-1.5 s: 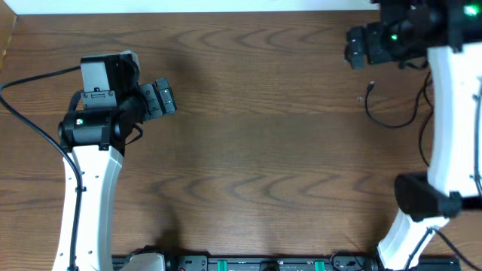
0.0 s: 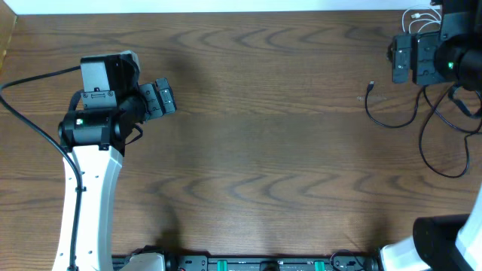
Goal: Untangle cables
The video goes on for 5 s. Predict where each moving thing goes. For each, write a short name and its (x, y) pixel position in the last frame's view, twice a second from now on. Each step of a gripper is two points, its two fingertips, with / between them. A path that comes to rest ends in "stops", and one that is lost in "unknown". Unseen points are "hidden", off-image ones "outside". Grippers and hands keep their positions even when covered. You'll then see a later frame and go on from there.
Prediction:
robot's left gripper: (132, 100)/(171, 91) (132, 100)/(171, 91) (132, 100)/(171, 91) (132, 100)/(171, 91) (132, 100)/(171, 91) (132, 100)/(171, 91) (132, 100)/(171, 91) (112, 116)/(157, 107) (112, 135)/(157, 130) (125, 142)/(170, 142) (135, 151)/(176, 152)
robot's right gripper: (392, 50)/(453, 42) (400, 55)/(462, 49) (401, 94)/(459, 95) (379, 141)/(426, 144) (372, 148)/(414, 153) stops

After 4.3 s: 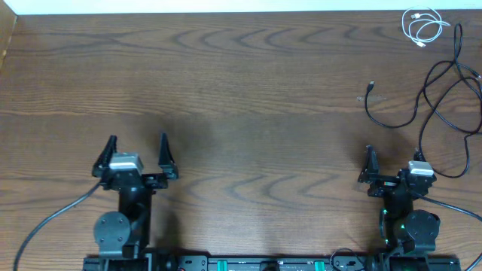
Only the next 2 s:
robot's left gripper: (118, 136)/(165, 135) (132, 147)/(174, 148) (136, 152)/(177, 153) stops

